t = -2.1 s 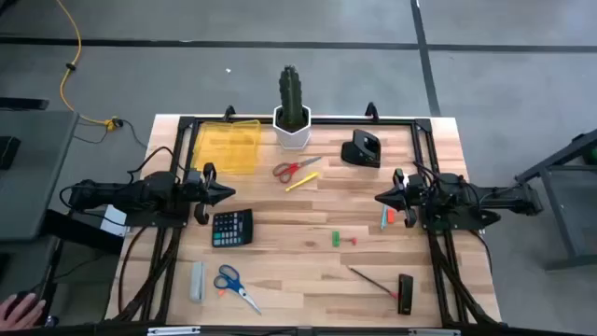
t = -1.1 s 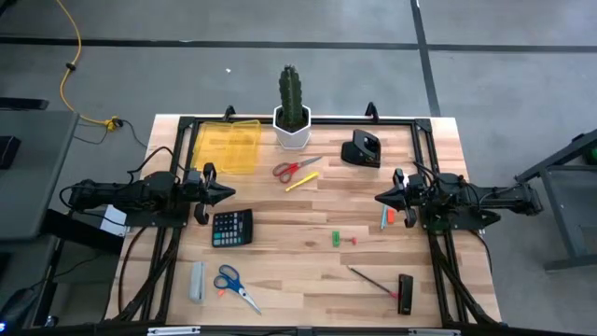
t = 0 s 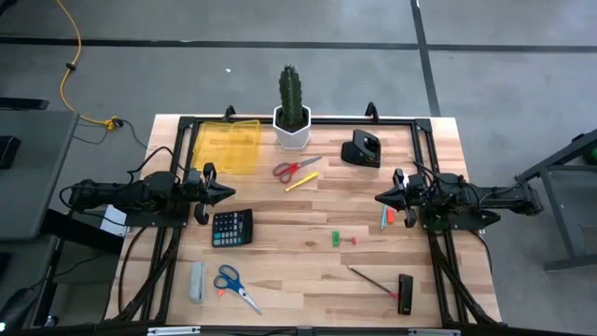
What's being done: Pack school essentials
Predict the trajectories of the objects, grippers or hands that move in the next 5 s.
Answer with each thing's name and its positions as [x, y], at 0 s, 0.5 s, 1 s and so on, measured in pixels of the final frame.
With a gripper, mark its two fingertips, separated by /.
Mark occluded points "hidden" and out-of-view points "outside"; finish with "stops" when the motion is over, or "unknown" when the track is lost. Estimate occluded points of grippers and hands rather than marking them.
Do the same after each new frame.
robot's left gripper: [236, 193]/[236, 193] [219, 161]/[219, 161] [237, 168]/[237, 168] [241, 164]/[241, 164] [255, 165]/[255, 165] [255, 167]/[255, 167] [281, 164]/[283, 171] [300, 172]/[306, 182] [301, 172]/[308, 182] [296, 180]/[301, 187] [297, 186]/[298, 186]
robot's right gripper: [374, 199]/[374, 199] [374, 199]/[374, 199] [374, 199]/[374, 199] [383, 179]/[383, 179] [388, 164]/[388, 164] [370, 161]/[370, 160] [360, 160]/[360, 160] stops

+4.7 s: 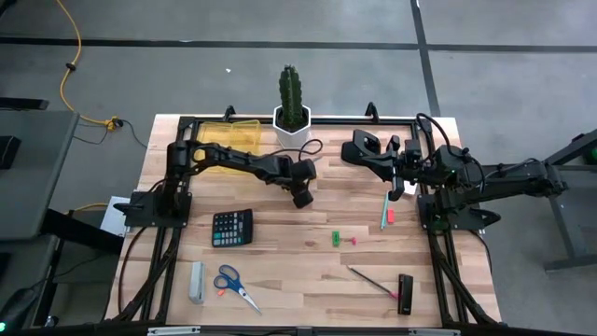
yellow pen: [302, 181] [291, 172] [280, 164] [264, 159] [260, 157] [257, 155] [255, 147] [243, 133] [229, 121] hidden [234, 148]
robot's left gripper: [297, 183]/[299, 186] [302, 184]/[302, 184] [300, 165]/[300, 165] [264, 162]/[264, 162] [259, 159]/[259, 159] [259, 159]/[259, 159] [256, 152]/[256, 152] [239, 133]/[239, 133] [235, 136]/[235, 136] [237, 144]/[237, 144] [236, 144]/[240, 145]

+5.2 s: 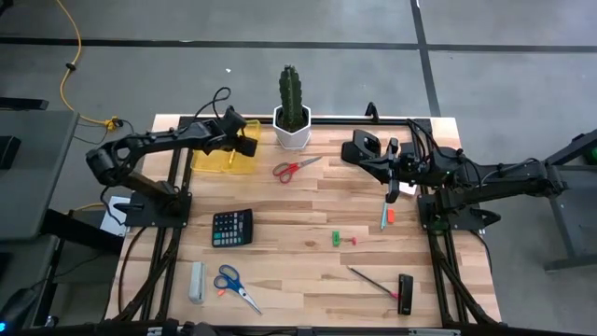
light blue pen: [384, 210] [384, 210] [384, 210] [384, 210] [384, 210] [384, 210] [384, 210] [384, 210] [383, 210] [359, 190] [334, 169]
robot's left gripper: [235, 141]/[242, 143] [257, 124]/[261, 131] [253, 155]/[251, 167] [252, 148]/[252, 160] [255, 160]/[255, 160] [253, 158]/[253, 158] stops
robot's right gripper: [358, 164]/[358, 164] [358, 164]/[358, 164] [358, 164]/[358, 164] [358, 164]/[358, 164] [358, 163]/[358, 163] [372, 186]/[382, 181] [382, 202]/[396, 202] [385, 203]/[392, 204] [379, 202]/[379, 202] [330, 175]/[330, 175] [331, 164]/[331, 164]

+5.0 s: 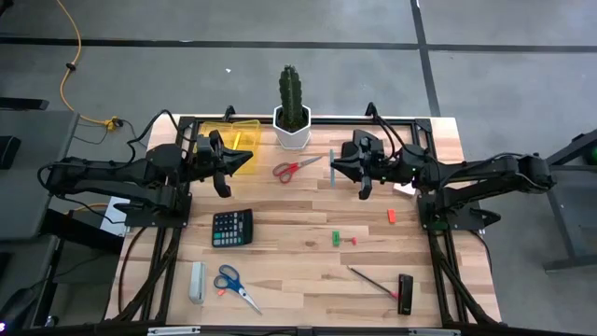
light blue pen: [332, 168] [319, 169] [303, 171] [286, 166] [270, 160] [249, 157] [241, 139] [237, 138] [237, 146] stops
robot's left gripper: [253, 154]/[253, 154] [281, 169]/[282, 175] [307, 172]/[308, 184] [308, 175]/[308, 176] [284, 162]/[284, 163] [255, 163]/[255, 164] [249, 143]/[250, 144] [243, 139]/[243, 139] [243, 151]/[244, 152] [239, 146]/[247, 149] [251, 112]/[257, 118]
robot's right gripper: [331, 164]/[331, 164] [318, 165]/[318, 165] [299, 169]/[299, 169] [298, 168]/[298, 168] [319, 161]/[320, 150] [341, 162]/[342, 149] stops

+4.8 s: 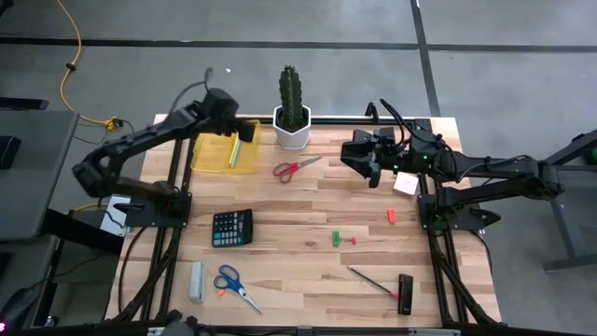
orange eraser: [391, 216] [391, 216] [391, 216] [391, 216] [391, 216] [391, 216] [392, 216] [362, 201] [330, 169] [329, 170] [302, 165]
robot's left gripper: [244, 125]/[252, 128] [256, 130]/[259, 140] [258, 145]/[260, 158] [259, 145]/[261, 158] [264, 149]/[267, 161] [264, 149]/[267, 161] [264, 149]/[267, 161] [264, 149]/[267, 161] [266, 154]/[267, 166] [271, 156]/[272, 165] [300, 164]/[305, 176]
robot's right gripper: [341, 159]/[343, 147] [341, 159]/[343, 147] [341, 160]/[342, 148] [343, 167]/[349, 160] [384, 204]/[398, 201] [384, 214]/[397, 214] [391, 215]/[397, 215] [367, 202]/[368, 202] [332, 167]/[332, 165] [330, 168]/[330, 166] [304, 165]/[304, 163]

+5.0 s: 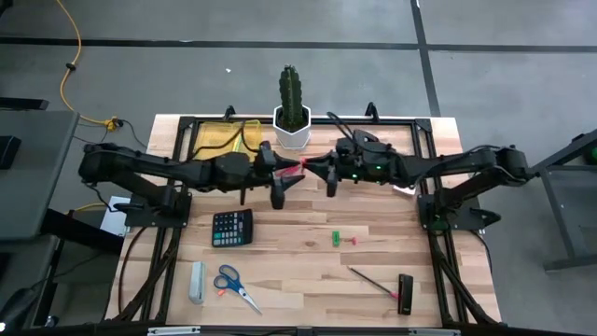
orange eraser: [302, 165] [298, 163] [278, 158] [258, 155] [240, 158] [240, 154] [246, 120] hidden hidden hidden [247, 145]
robot's left gripper: [300, 164]/[305, 176] [301, 159]/[305, 169] [300, 167]/[300, 168] [259, 154]/[259, 154] [249, 161]/[249, 161] [249, 157]/[249, 157] [253, 118]/[253, 118] [249, 138]/[249, 138] [247, 140]/[250, 141] [245, 127]/[253, 129] [268, 110]/[272, 119]
robot's right gripper: [304, 165]/[304, 163] [299, 165]/[299, 163] [300, 165]/[301, 163] [336, 158]/[340, 146] [354, 163]/[353, 149] [354, 170]/[352, 157] stops

